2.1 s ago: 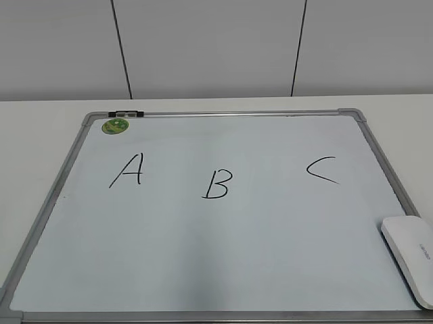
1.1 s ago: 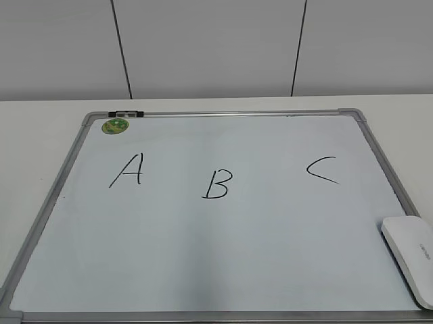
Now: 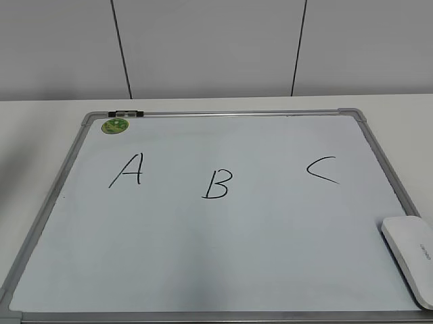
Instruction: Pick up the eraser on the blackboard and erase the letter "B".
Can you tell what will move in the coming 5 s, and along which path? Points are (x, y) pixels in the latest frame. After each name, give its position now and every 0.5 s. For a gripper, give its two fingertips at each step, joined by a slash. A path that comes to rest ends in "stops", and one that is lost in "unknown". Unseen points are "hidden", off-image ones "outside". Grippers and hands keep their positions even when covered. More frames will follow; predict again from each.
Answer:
robot's left gripper: outside (24, 121)/(41, 120) (58, 158)/(72, 158) (63, 172)/(78, 172) (67, 179)/(81, 178) (68, 178)/(81, 177) (69, 180)/(82, 179) (73, 180)/(74, 180) stops

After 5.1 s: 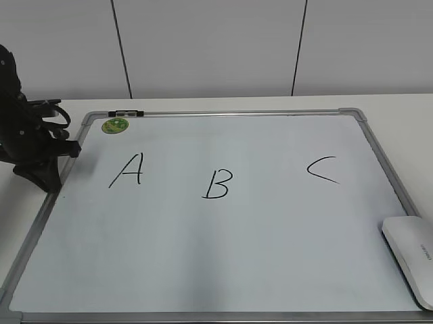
white board eraser: (418, 261) (418, 261) (418, 261) (418, 261) (418, 261) (418, 261) (415, 261) (385, 238) (329, 189) (281, 169) (262, 176)
robot's right gripper: outside (421, 266)/outside (408, 265)/outside (398, 256)/outside (397, 265)/outside (400, 263)/outside (400, 263)/outside (374, 223)/(411, 222) (308, 187)/(340, 181) (260, 169)/(288, 160) (235, 181)/(261, 168)

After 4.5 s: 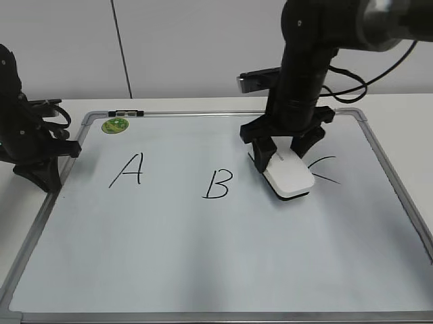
white board eraser: (282, 169) (262, 176) (250, 180) (244, 182) (238, 183) (251, 171) (279, 142) (330, 127) (397, 166) (402, 183) (393, 193)
robot's right gripper: (262, 168)/(290, 160) (236, 180)/(261, 168) (229, 184)/(255, 171) (191, 204)/(217, 187) (202, 195)/(230, 182) (237, 176)/(263, 165) (254, 127)/(283, 114) (308, 116)/(342, 104) (374, 160)/(411, 157) (374, 189)/(408, 188) (374, 187)/(407, 185)

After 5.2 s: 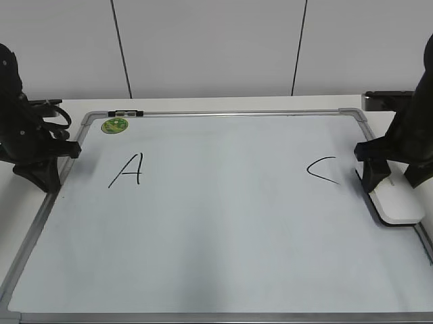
robot's left gripper: (70, 180)/(71, 180) (70, 180)/(71, 180) (69, 180)/(72, 180) (44, 166)/(74, 167) (28, 159)/(61, 160) (7, 152)/(41, 153) outside outside outside outside outside
robot's right gripper: (369, 188)/(401, 186) (365, 191)/(399, 189) (362, 192)/(403, 190) (370, 190)/(411, 187) (374, 171)/(411, 170) (374, 177)/(411, 174) (386, 202)/(426, 194) (422, 196)/outside outside outside outside

